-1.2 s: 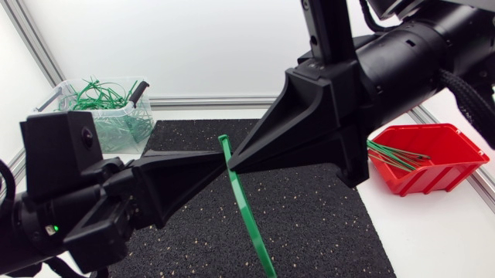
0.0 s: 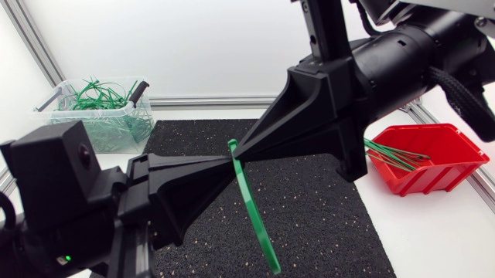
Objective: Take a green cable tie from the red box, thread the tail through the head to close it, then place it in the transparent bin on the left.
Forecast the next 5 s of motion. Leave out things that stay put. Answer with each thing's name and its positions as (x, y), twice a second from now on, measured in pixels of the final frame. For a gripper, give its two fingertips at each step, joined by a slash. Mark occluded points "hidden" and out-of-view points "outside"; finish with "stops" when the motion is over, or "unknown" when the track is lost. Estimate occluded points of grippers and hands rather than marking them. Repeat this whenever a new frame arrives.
green cable tie: (254, 208) (249, 206) (250, 205) (249, 205) (247, 202) (241, 213) (238, 219) (240, 221) (244, 221) (248, 226) (240, 219)
robot's left gripper: (246, 165)/(246, 165) (242, 165)/(242, 165) (241, 166)/(241, 166) (239, 164)/(239, 164) (236, 164)/(236, 164) (231, 181)/(231, 182) (229, 180)/(229, 180) (231, 183)/(231, 183) (232, 185)/(232, 185) (237, 194)/(237, 195) (238, 199)/(239, 199)
robot's right gripper: (230, 159)/(230, 159) (226, 160)/(226, 160) (228, 155)/(228, 155) (232, 153)/(236, 159) (236, 141)/(245, 157) (228, 137)/(238, 153) (208, 153)/(221, 169) (209, 154)/(216, 162) (207, 159)/(211, 165) (210, 163)/(210, 164) (208, 166)/(208, 166)

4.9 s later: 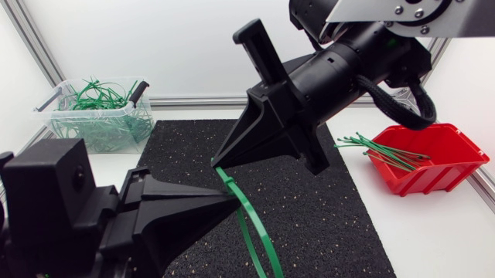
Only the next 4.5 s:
green cable tie: (252, 231) (190, 173) (128, 115) (92, 74) (83, 61) (101, 91) stops
robot's left gripper: (243, 208)/(243, 208) (202, 170)/(202, 170) (135, 118)/(135, 118) (62, 44)/(62, 44) (62, 47)/(75, 49) (52, 58)/(88, 62) (34, 62)/(77, 67) (28, 95)/(74, 99) (34, 128)/(80, 130) (42, 152)/(88, 153)
robot's right gripper: (208, 167)/(208, 167) (219, 173)/(252, 196) (285, 146)/(325, 153) (328, 119)/(371, 119) (347, 122)/(392, 123) (352, 121)/(398, 121) (394, 103)/(445, 105) (424, 122)/(480, 127) (432, 138)/(488, 144) (402, 159)/(450, 161)

